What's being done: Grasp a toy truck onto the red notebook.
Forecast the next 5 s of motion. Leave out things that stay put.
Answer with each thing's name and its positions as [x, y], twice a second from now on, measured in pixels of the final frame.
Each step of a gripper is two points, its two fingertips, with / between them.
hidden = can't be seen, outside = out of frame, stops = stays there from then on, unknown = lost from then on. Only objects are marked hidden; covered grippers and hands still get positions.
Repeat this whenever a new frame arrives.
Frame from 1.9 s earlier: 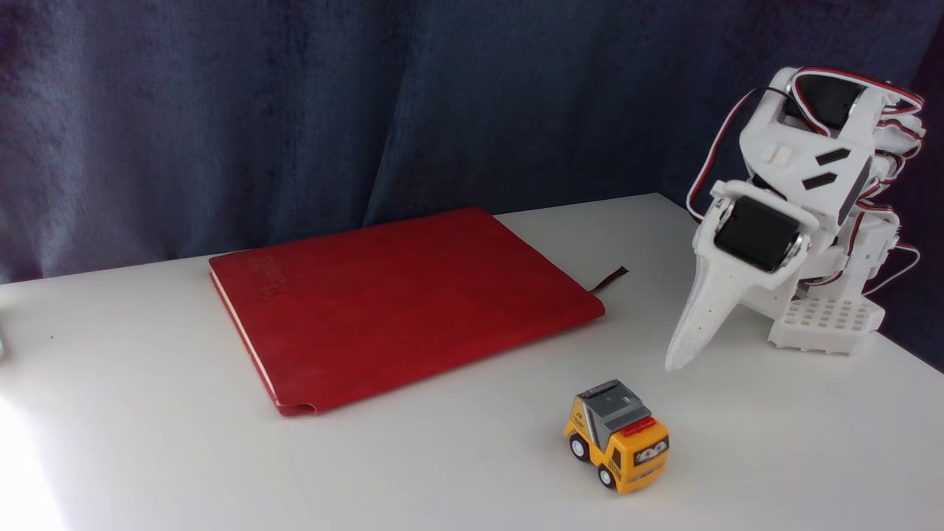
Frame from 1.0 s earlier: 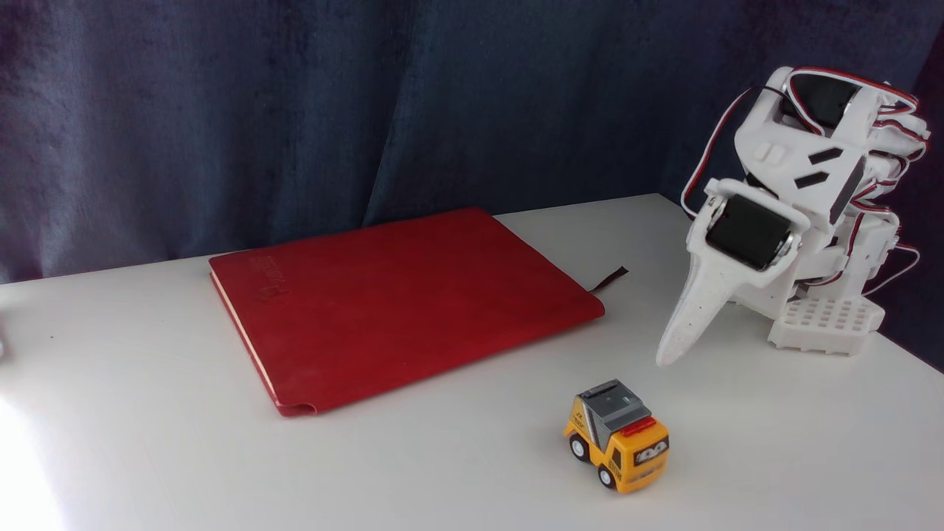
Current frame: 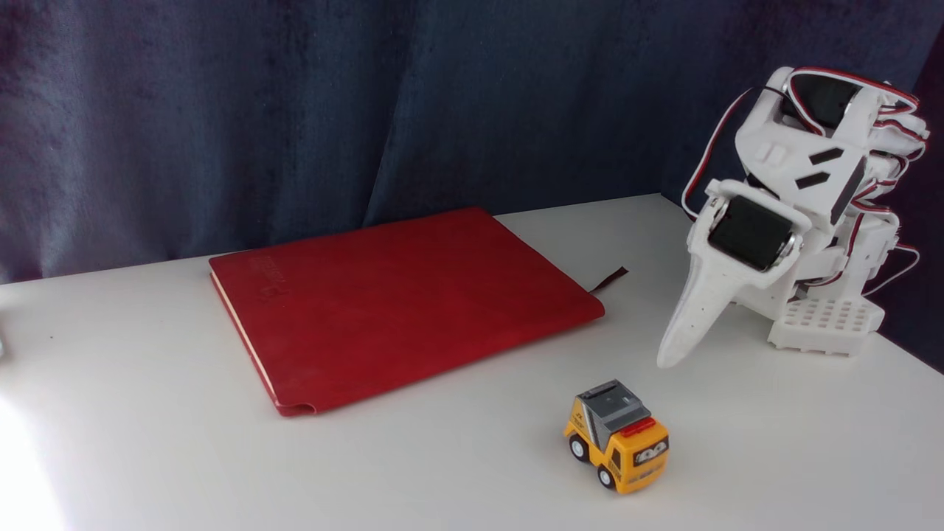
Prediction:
yellow toy truck: [618, 435] [618, 435] [618, 435] [618, 435] [620, 436] [621, 437] [621, 437] [617, 433] [601, 420] [598, 417] [632, 417]
gripper: [660, 358]/[661, 358] [671, 332]/[678, 331] [706, 365]/[727, 380] [650, 392]/[663, 411] [611, 383]/[615, 400] [660, 368]/[675, 387] [653, 381]/[662, 413] [638, 406]/[649, 458] [611, 398]/[617, 450] [596, 402]/[604, 457] [592, 395]/[594, 419]

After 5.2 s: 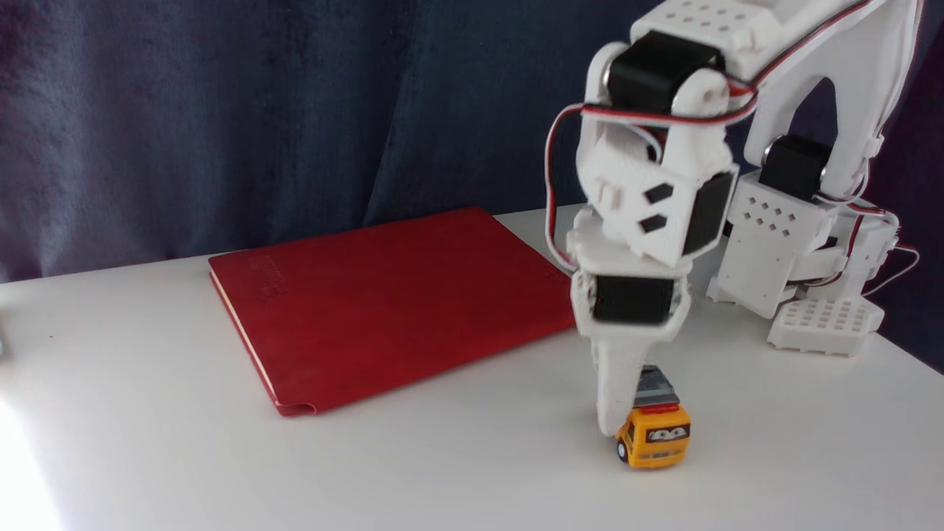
yellow toy truck: [649, 417] [660, 423] [671, 428] [677, 431] [677, 431] [677, 431] [677, 431] [674, 430] [671, 418] [623, 341] [546, 226]
gripper: [597, 388]/[602, 421] [661, 378]/[683, 413] [566, 338]/[543, 353] [609, 326]/[582, 333] [658, 350]/[639, 371] [694, 385]/[677, 412] [702, 422]/[688, 456] [696, 446]/[688, 475] [687, 443]/[683, 464] [685, 384]/[682, 400] [559, 253]/[549, 261]

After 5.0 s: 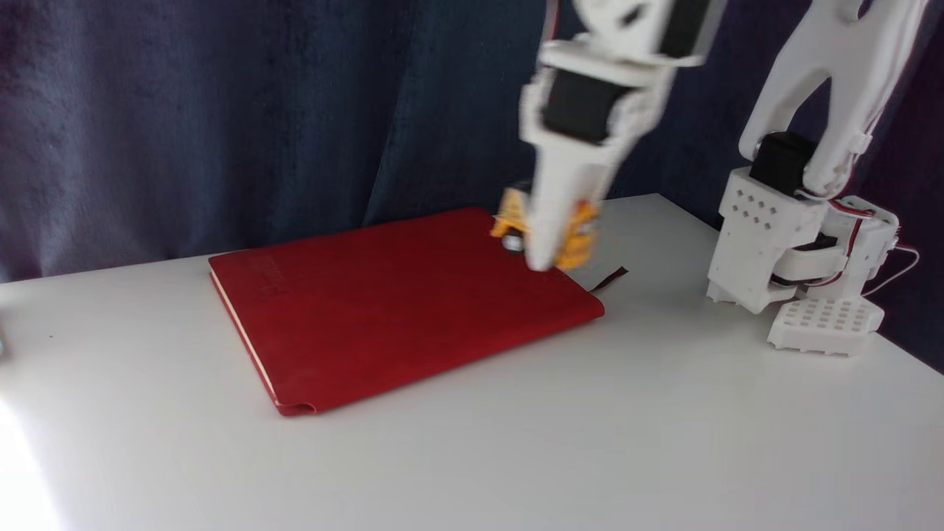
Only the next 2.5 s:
yellow toy truck: [546, 226] [504, 213] [496, 249] [490, 260] [494, 267] [496, 268]
gripper: [559, 253]/[549, 261] [502, 227]/[489, 233] [506, 274]/[494, 283] [497, 284]/[485, 294] [506, 279]/[479, 306] [499, 255]/[469, 284]

